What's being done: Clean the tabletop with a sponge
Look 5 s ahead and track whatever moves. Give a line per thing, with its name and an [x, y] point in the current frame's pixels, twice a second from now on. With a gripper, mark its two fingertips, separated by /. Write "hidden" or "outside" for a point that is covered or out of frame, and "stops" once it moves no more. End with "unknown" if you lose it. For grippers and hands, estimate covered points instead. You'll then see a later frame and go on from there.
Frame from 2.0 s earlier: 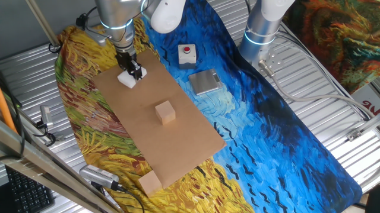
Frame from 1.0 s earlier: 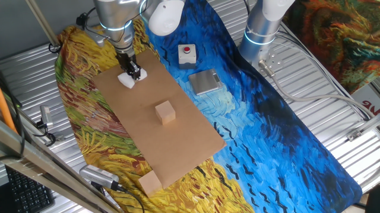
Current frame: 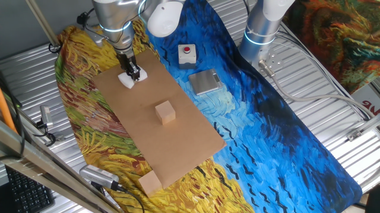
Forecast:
white sponge: [132, 76] [133, 77] [133, 78] [133, 78] [133, 79] [133, 80] [134, 80] [134, 81] [134, 83] [135, 84] [135, 86]
gripper: [135, 82]/[130, 77] [135, 83]/[130, 77] [135, 83]/[130, 78] [135, 84]/[130, 78] [135, 85]/[130, 79] [137, 87]/[130, 79] [137, 88]/[130, 79] [136, 87]/[131, 81] [136, 89]/[131, 83] stops

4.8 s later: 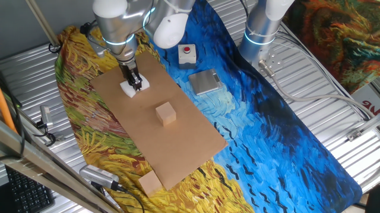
white sponge: [135, 85] [135, 88] [136, 89] [136, 90] [137, 91] [137, 93] [138, 95] [139, 97] [140, 99] stops
gripper: [137, 91]/[132, 85] [137, 94]/[132, 88] [138, 95]/[133, 89] [138, 96]/[134, 89] [138, 97]/[134, 91] [139, 99]/[135, 92] [140, 100]/[136, 93] [141, 103]/[136, 96] [142, 106]/[138, 99] stops

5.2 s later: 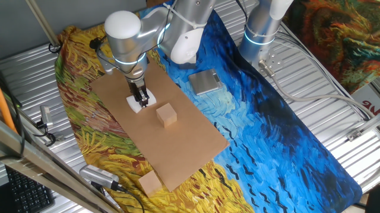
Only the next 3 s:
gripper: [143, 107]/[139, 100] [143, 107]/[139, 100] [144, 107]/[138, 98] [145, 109]/[136, 95] [146, 109]/[135, 92] [146, 103]/[135, 86] [145, 102]/[135, 88]

